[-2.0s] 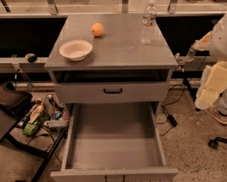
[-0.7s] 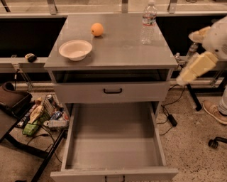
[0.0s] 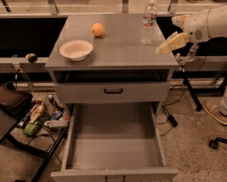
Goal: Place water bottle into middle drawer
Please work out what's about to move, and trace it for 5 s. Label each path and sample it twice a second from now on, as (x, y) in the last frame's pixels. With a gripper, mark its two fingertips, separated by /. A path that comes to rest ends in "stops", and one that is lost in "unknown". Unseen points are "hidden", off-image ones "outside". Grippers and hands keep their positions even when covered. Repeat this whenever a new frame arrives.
robot gripper: (157, 52)/(172, 20) (149, 45)/(167, 16) (147, 42)/(168, 15) (145, 38)/(169, 14) (143, 32)/(170, 12) (140, 29)/(167, 12) (138, 27)/(164, 12) (138, 26)/(157, 16) (139, 25)/(155, 17) (141, 23)/(153, 17) (140, 20)/(151, 14)

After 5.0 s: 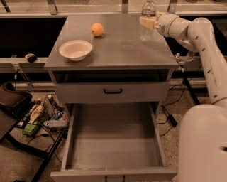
clear plastic water bottle: (148, 19) (158, 9) (169, 3) (169, 28) (168, 75) (159, 91) (155, 99) (143, 104) (120, 117) (103, 125) (91, 133)
robot gripper: (140, 20)/(151, 14) (151, 12)/(163, 4) (161, 4)/(174, 0) (158, 35)/(174, 17) (157, 80)/(173, 67) (150, 94)/(163, 83) (147, 101)/(159, 91) (136, 107)/(146, 96) (114, 122)/(120, 109) (98, 131)/(103, 117) (85, 139)/(90, 125)

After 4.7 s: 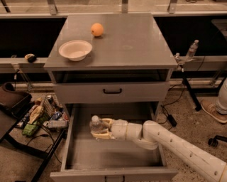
clear plastic water bottle: (98, 129) (87, 136) (82, 141) (84, 141) stops
robot gripper: (92, 134)/(97, 120) (82, 141)/(87, 127) (77, 146)/(81, 132) (78, 146)/(82, 132) (79, 145)/(83, 132) (79, 148)/(84, 130) (80, 157)/(88, 124) (80, 157)/(87, 123) (82, 156)/(85, 122) (91, 151)/(94, 117) (101, 140)/(106, 105)

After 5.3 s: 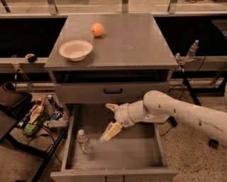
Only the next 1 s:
robot gripper: (101, 141)/(106, 105) (106, 140)/(110, 104) (121, 139)/(122, 100)

